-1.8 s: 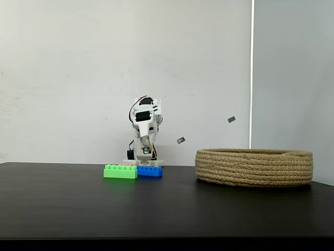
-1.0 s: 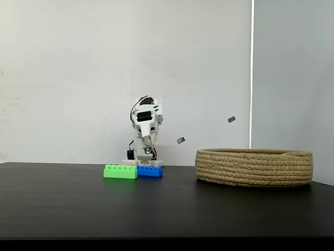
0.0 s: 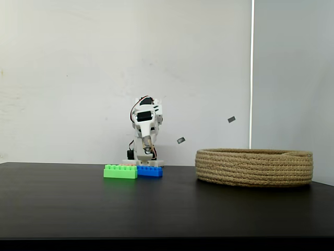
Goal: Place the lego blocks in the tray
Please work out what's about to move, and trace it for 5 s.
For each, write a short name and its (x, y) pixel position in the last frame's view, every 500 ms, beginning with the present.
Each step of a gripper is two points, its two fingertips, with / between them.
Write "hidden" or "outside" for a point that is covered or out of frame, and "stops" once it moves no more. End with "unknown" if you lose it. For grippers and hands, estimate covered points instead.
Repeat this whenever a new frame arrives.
blue lego block: (148, 171) (148, 171) (148, 171) (149, 170) (154, 164) (158, 158) hidden hidden hidden hidden hidden
gripper: (151, 156)/(151, 156) (151, 158)/(138, 159) (146, 169)/(122, 170) (145, 179)/(120, 178) (147, 182)/(125, 181) (152, 180)/(144, 180) (193, 144)/(184, 146) (236, 141)/(224, 145) (220, 152)/(188, 159) (159, 147)/(133, 150) (136, 174)/(107, 174)

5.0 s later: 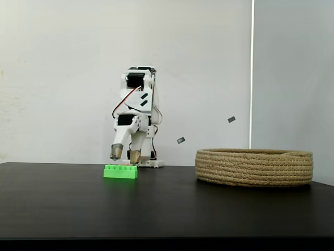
green lego block: (121, 172) (122, 171) (168, 137) (206, 139) (214, 152) (211, 154) stops
gripper: (136, 174)/(107, 174) (134, 188)/(121, 188) (167, 155)/(159, 155) (226, 143)/(212, 146) (212, 149)/(172, 153) (158, 151)/(116, 149) (147, 160)/(104, 158) (146, 158)/(104, 156) (131, 151)/(85, 145) (120, 166)/(75, 161) (133, 178)/(100, 177)

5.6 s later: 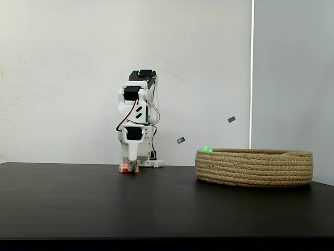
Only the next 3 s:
salmon pink lego block: (128, 168) (170, 128) hidden hidden hidden hidden hidden
gripper: (134, 179)/(126, 179) (176, 132)/(167, 132) (230, 128)/(204, 130) (198, 121)/(177, 124) (155, 140)/(155, 140) (148, 152)/(148, 152) (150, 154)/(150, 154)

